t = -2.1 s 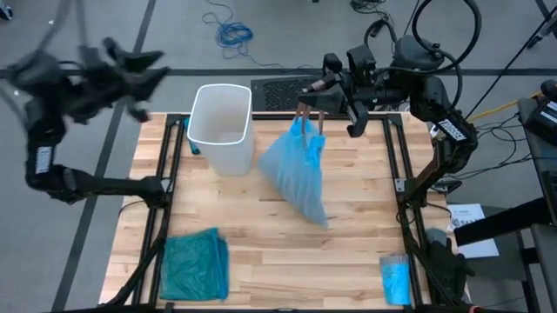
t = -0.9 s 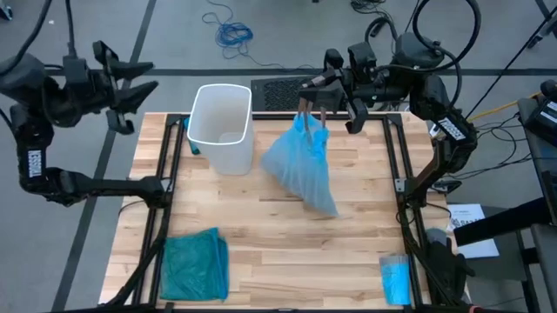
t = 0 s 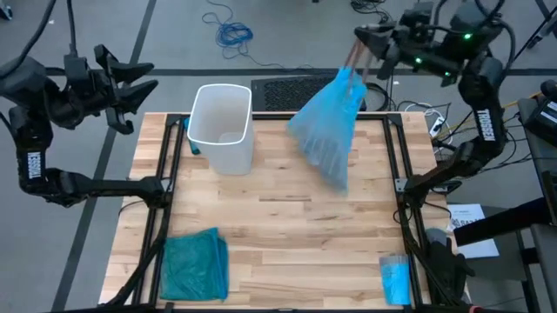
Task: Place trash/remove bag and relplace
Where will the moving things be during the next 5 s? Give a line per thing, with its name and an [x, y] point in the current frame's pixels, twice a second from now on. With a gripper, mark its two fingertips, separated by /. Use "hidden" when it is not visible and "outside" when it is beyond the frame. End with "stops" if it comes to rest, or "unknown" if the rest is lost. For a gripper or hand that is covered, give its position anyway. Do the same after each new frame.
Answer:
filled blue drawstring trash bag: [331, 123] [360, 115] [367, 117] [361, 119] [353, 132] [350, 145] [351, 152] [354, 152] [350, 160] stops
robot's left gripper: [166, 65]/[170, 80] [171, 65]/[175, 79] [172, 68]/[176, 82] [185, 71]/[189, 84] [189, 71]/[193, 84] [189, 71]/[193, 84] [198, 72]/[202, 84] [200, 82]/[204, 94] [205, 86]/[208, 97] [207, 90]/[210, 101] [207, 90]/[210, 101]
robot's right gripper: [354, 31]/[354, 31] [368, 43]/[368, 43] [397, 45]/[397, 45] [374, 47]/[374, 47] [391, 19]/[391, 19] [391, 51]/[391, 51] [423, 57]/[423, 57] [418, 69]/[418, 69] [361, 122]/[361, 122] [348, 144]/[348, 144] [349, 135]/[353, 135]

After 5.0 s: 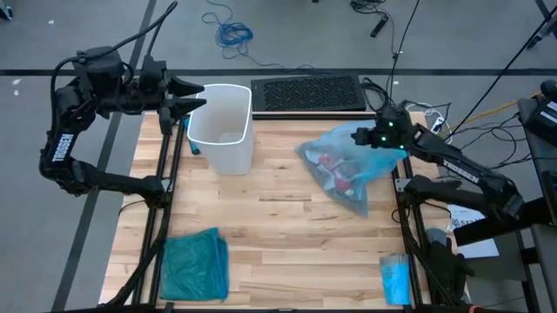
robot's left gripper: [207, 90]/[210, 101] [208, 92]/[210, 103] [208, 92]/[210, 103] [212, 92]/[215, 103] [221, 93]/[224, 104] [224, 93]/[226, 104] [224, 93]/[226, 104] [211, 142]/[213, 151] [208, 178]/[211, 187] [216, 220]/[220, 229] [205, 250]/[210, 258]
robot's right gripper: [350, 135]/[355, 135] [365, 119]/[370, 120] [374, 139]/[383, 139] [394, 149]/[406, 150] [389, 148]/[401, 147] [389, 129]/[401, 128] [371, 123]/[381, 122] [324, 146]/[330, 143] [316, 150]/[321, 145] stops

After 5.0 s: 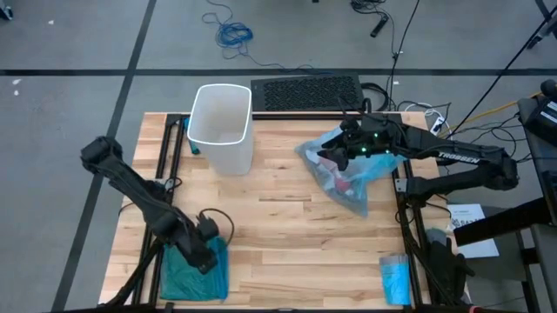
empty teal trash bag: [195, 266] [195, 266] [195, 266] [201, 263] [251, 229] [271, 198] [244, 181] [235, 187] [238, 207] [240, 219] [240, 220]
robot's left gripper: [205, 250]/[210, 258] [210, 250]/[216, 258] [210, 248]/[217, 256] [222, 249]/[222, 249] [268, 213]/[268, 213] [274, 190]/[274, 190] [231, 171]/[231, 171] [239, 173]/[239, 173] [229, 172]/[229, 172] [234, 181]/[234, 181] [249, 202]/[249, 205]
robot's right gripper: [317, 153]/[321, 147] [317, 152]/[321, 146] [318, 153]/[321, 147] [318, 153]/[321, 147] [318, 157]/[321, 152] [312, 152]/[315, 147] [294, 157]/[298, 153] [287, 169]/[289, 164] [290, 179]/[292, 174] [290, 190]/[295, 184] [283, 193]/[288, 187]

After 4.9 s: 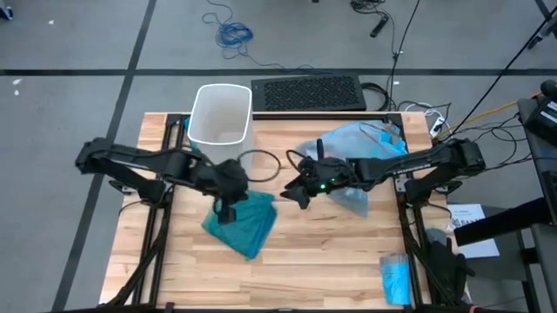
robot's left gripper: [246, 197]/[246, 198] [254, 203]/[254, 214] [245, 180]/[245, 192] stops
robot's right gripper: [280, 194]/[284, 188] [287, 201]/[291, 197] [273, 204]/[278, 201] [264, 208]/[269, 205] [263, 202]/[269, 199] [263, 205]/[267, 202] [254, 204]/[255, 204] [277, 191]/[277, 191] [259, 212]/[264, 207] [261, 203]/[267, 198] [258, 209]/[264, 206]

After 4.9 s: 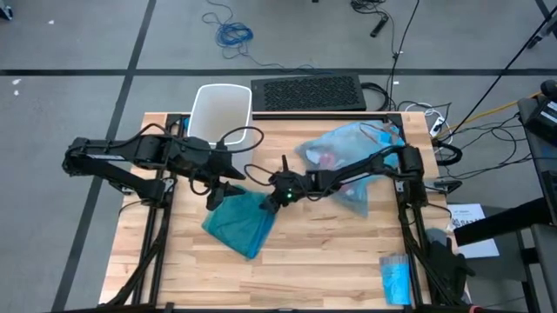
empty teal trash bag: [240, 221] [240, 221] [252, 203] [264, 185] [296, 177] [298, 193] [297, 226] [295, 232] [296, 234] [294, 234] [287, 232]
robot's left gripper: [245, 178]/[245, 191] [244, 178]/[245, 191] [244, 178]/[245, 191] [245, 178]/[245, 191] [248, 172]/[249, 185] [249, 161]/[250, 175] [248, 172]/[248, 186] [253, 200]/[250, 212] [268, 206]/[265, 218] [262, 218]/[259, 225] [243, 236]/[241, 241]
robot's right gripper: [259, 206]/[264, 202] [260, 207]/[263, 205] [249, 205]/[249, 205] [269, 180]/[269, 180] [303, 148]/[303, 148] [262, 197]/[262, 197] [252, 222]/[252, 222] [252, 218]/[252, 218] [254, 226]/[254, 225] [256, 227]/[254, 220] [285, 198]/[290, 190]

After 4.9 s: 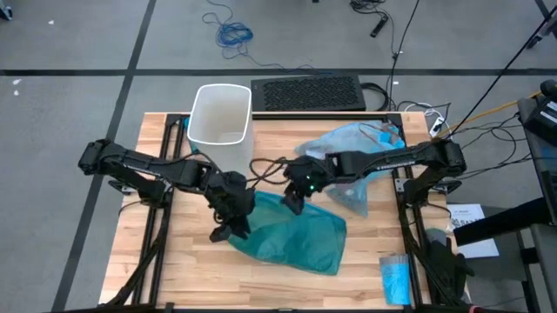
empty teal trash bag: [289, 232] [281, 233] [280, 235] [278, 238] [280, 242] [282, 242] [291, 241] [290, 240] [290, 240] [292, 243] [291, 249]
robot's left gripper: [248, 235]/[246, 240] [218, 250]/[216, 255] [215, 247]/[214, 252] [231, 219]/[231, 224] [236, 208]/[236, 213] [257, 212]/[257, 217] [269, 221]/[268, 225] [266, 225]/[266, 225] [265, 226]/[265, 226] [264, 222]/[264, 223] [263, 222]/[263, 222]
robot's right gripper: [279, 200]/[284, 192] [289, 206]/[294, 200] [291, 204]/[296, 199] [301, 253]/[305, 246] [300, 259]/[304, 251] [287, 242]/[290, 233] [310, 224]/[311, 222] [324, 224]/[324, 224] [294, 222]/[294, 222] [304, 251]/[304, 251] [292, 220]/[292, 220]

